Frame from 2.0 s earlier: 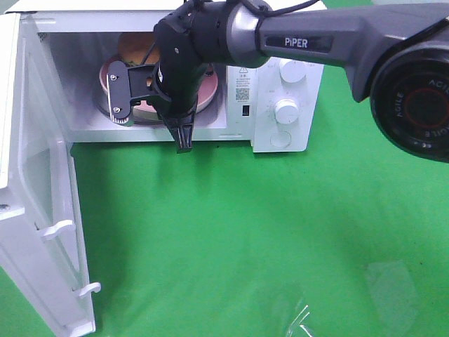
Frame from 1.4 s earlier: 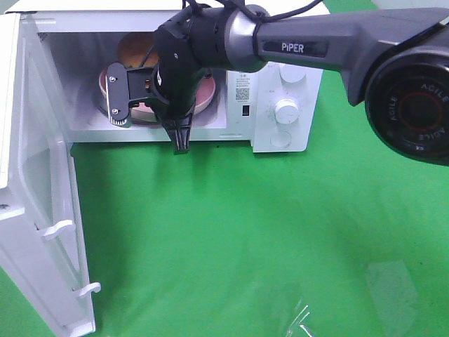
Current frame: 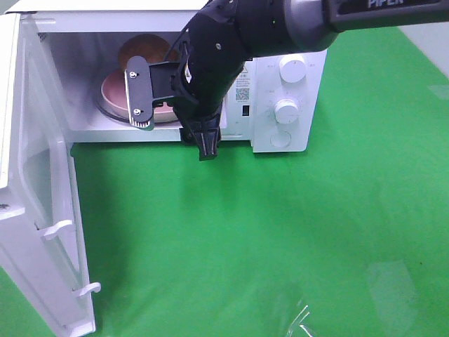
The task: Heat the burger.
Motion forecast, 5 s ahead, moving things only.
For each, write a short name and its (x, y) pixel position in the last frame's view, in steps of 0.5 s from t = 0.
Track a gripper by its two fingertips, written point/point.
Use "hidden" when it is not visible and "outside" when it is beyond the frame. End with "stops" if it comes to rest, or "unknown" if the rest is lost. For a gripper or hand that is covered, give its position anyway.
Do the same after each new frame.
right gripper: (186, 107)/(188, 138) (208, 122)/(222, 152) (229, 137)/(257, 166) (284, 157)/(319, 198) (367, 198)/(412, 241) (417, 210)/(448, 249) outside outside outside outside outside

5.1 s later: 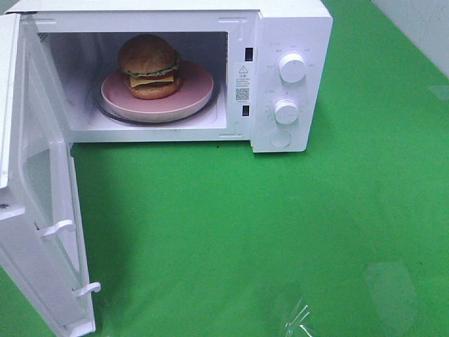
white microwave door: (38, 173) (38, 173) (38, 173) (38, 173) (38, 173) (38, 173) (43, 173) (75, 148) (113, 117) (136, 95) (137, 90)
left gripper: outside outside outside outside outside outside outside outside outside (125, 101)/(129, 107) (168, 77)/(172, 82)

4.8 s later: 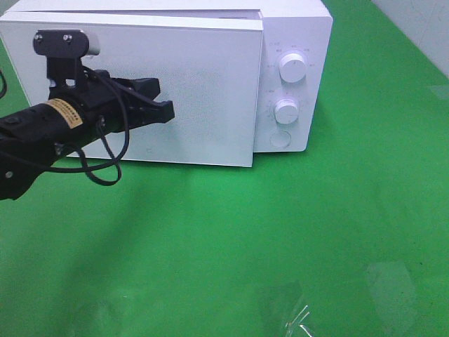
left gripper: (154, 83)/(159, 88) (188, 68)/(192, 73) (207, 66)/(212, 71) (196, 109)/(202, 114) (185, 201)/(193, 206) (110, 222)/(116, 225) outside outside outside outside outside

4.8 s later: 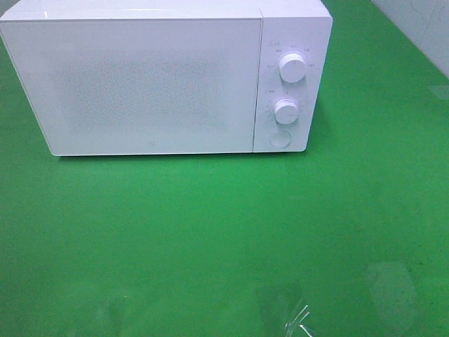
right gripper: outside outside outside outside outside outside outside (441, 90)/(448, 102) (420, 94)/(448, 105) (392, 97)/(448, 105) (336, 111)/(398, 118)

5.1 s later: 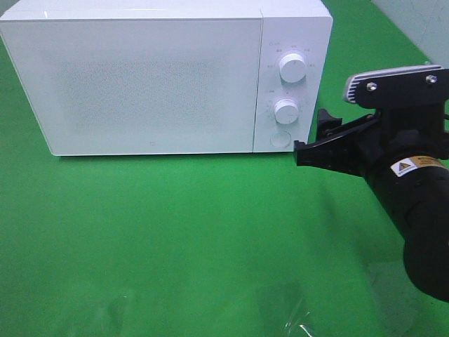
right gripper: (323, 114)/(386, 121) (296, 119)/(354, 123) (286, 118)/(342, 121) (276, 117)/(329, 119) (272, 111)/(322, 112) (271, 111)/(317, 113) (270, 112)/(313, 113) (272, 111)/(303, 112) (275, 109)/(298, 113) (279, 105)/(295, 118) (284, 102)/(288, 122)

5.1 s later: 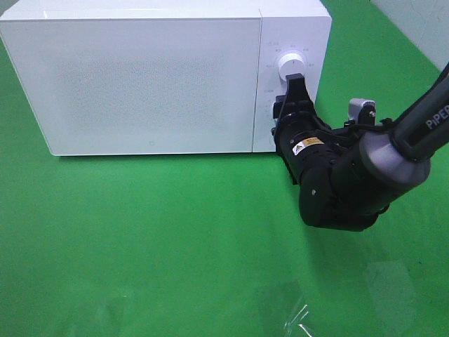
right gripper: (286, 101)/(287, 123) (288, 101)/(284, 123) (288, 101)/(284, 123) (271, 94)/(268, 146) (268, 98)/(285, 160) (256, 108)/(297, 157) (267, 123)/(290, 150) (308, 163)/(338, 180) (378, 166)/(392, 183) outside outside

